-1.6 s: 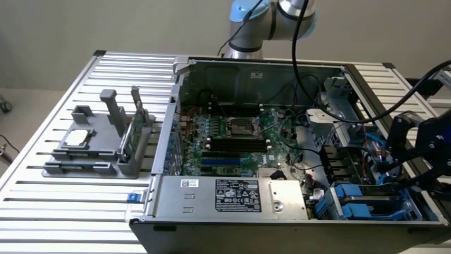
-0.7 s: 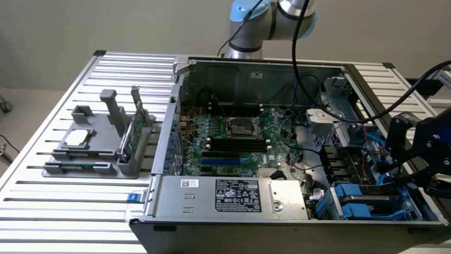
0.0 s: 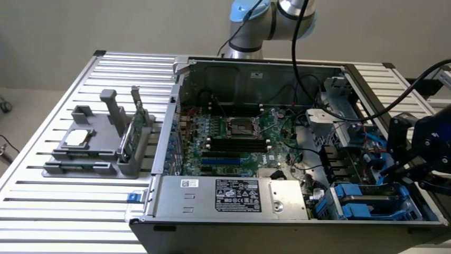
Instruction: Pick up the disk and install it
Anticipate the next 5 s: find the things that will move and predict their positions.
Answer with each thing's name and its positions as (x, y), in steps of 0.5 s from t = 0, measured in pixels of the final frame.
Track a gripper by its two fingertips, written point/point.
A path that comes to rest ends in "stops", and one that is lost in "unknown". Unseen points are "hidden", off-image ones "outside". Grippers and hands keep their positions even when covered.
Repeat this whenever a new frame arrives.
gripper: (385, 180)/(382, 177) (385, 180)/(382, 176) (387, 176)/(384, 173) (383, 176)/(380, 172) (378, 176)/(375, 173) (377, 178)/(374, 174) (379, 182)/(376, 178) (380, 184)/(377, 180) (379, 185)/(376, 181) (380, 190)/(376, 186) (378, 190)/(375, 186)

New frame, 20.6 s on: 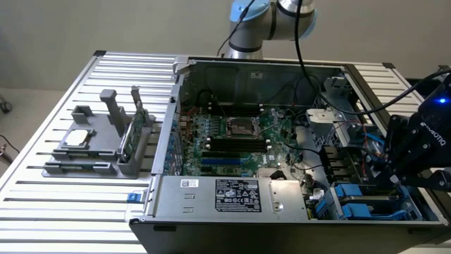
gripper: (377, 186)/(377, 186) (381, 183)/(381, 183) (373, 183)/(372, 183) (365, 183)/(365, 183) (363, 182)/(363, 182) (363, 182)/(363, 182) (363, 182)/(363, 182) (363, 182)/(363, 182) (361, 177)/(361, 177) (363, 171)/(363, 171) (370, 171)/(365, 162)

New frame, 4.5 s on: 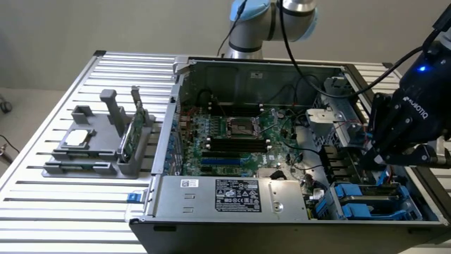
gripper: (363, 171)/(363, 171) (370, 171)/(365, 162) (373, 175)/(364, 157) (376, 174)/(367, 156) (376, 174)/(367, 157) (374, 174)/(366, 157) (373, 173)/(365, 156) (373, 174)/(365, 156) (372, 174)/(364, 157) (372, 174)/(364, 157) (370, 170)/(366, 161)

